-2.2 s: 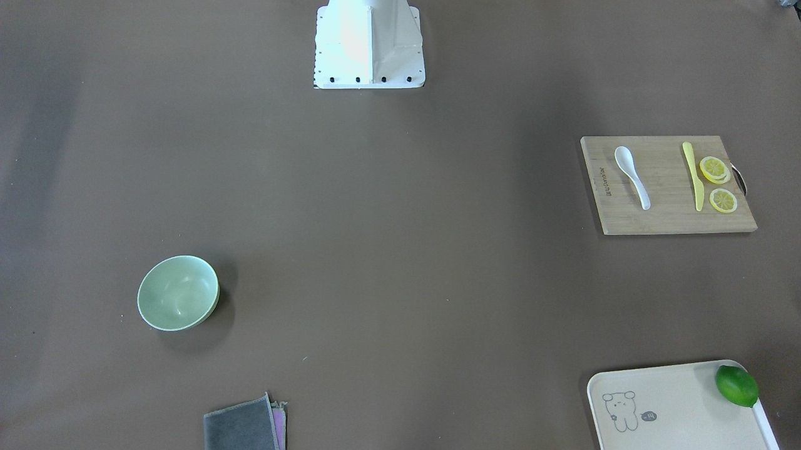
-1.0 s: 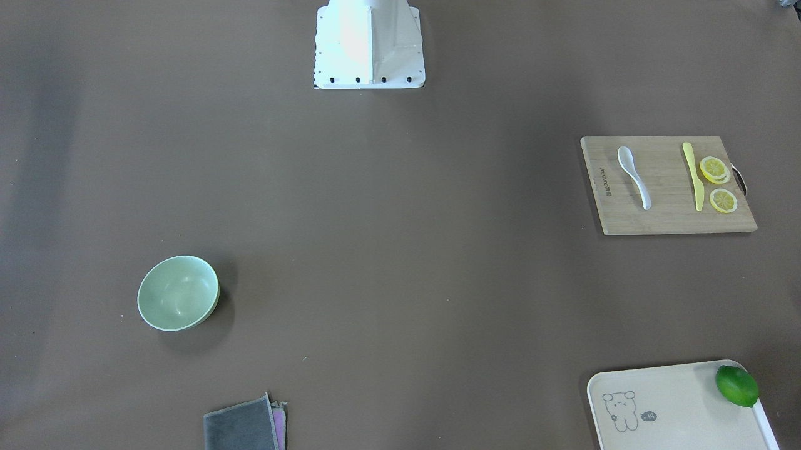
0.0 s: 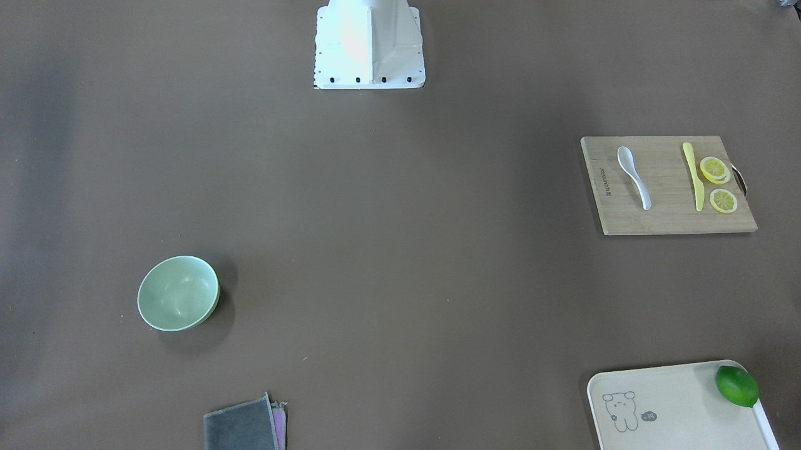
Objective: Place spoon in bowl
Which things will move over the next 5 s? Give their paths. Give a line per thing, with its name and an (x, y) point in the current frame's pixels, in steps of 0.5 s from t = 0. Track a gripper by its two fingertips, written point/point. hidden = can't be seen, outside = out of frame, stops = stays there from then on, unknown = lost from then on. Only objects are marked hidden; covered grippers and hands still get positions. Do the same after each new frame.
light green bowl: (178, 292) (178, 292) (178, 292) (178, 292) (190, 287) (236, 267) (301, 237) (367, 208) (378, 202) stops
robot's left gripper: outside outside outside/(800, 180) outside/(796, 181) outside/(796, 181) outside/(793, 182) outside/(781, 184) outside/(758, 188) (799, 200)/(748, 190) (730, 183)/(693, 183) (677, 181)/(643, 186)
robot's right gripper: outside (2, 232)/outside (126, 269)/(81, 264) (152, 269)/(122, 265) (155, 279)/(144, 278) (188, 268)/(185, 268) (297, 206)/(295, 205) (350, 182)/(345, 180) (332, 203)/(290, 191) (167, 208)/(107, 204) outside

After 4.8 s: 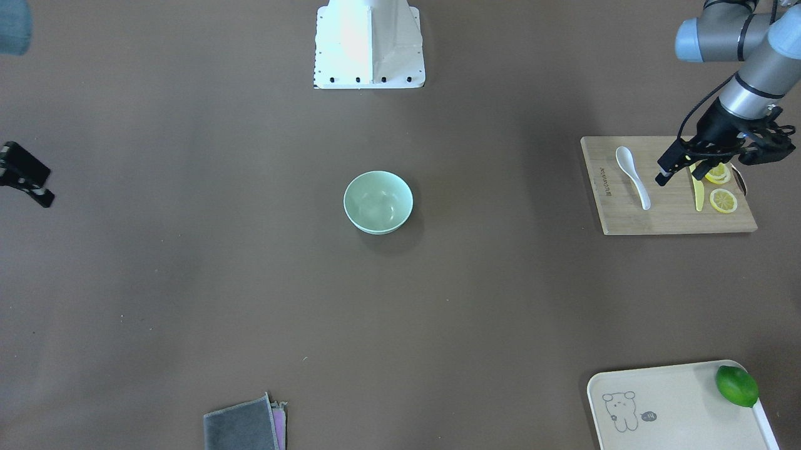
white spoon: (632, 174) (632, 174) (631, 174) (627, 175) (621, 177) (563, 185) (468, 197) (383, 208) (383, 216) stops
robot's left gripper: (694, 180)/(660, 185) (658, 182)/(627, 187) (643, 187)/(627, 189) (637, 188)/(631, 189) (630, 189)/(628, 190) (575, 206)/(573, 206) (449, 215)/(446, 216) (397, 211)/(388, 212) (473, 189)/(435, 185) (663, 187)/(617, 180) outside/(797, 157)
robot's right gripper: (34, 197)/outside outside outside outside outside outside outside outside outside outside outside

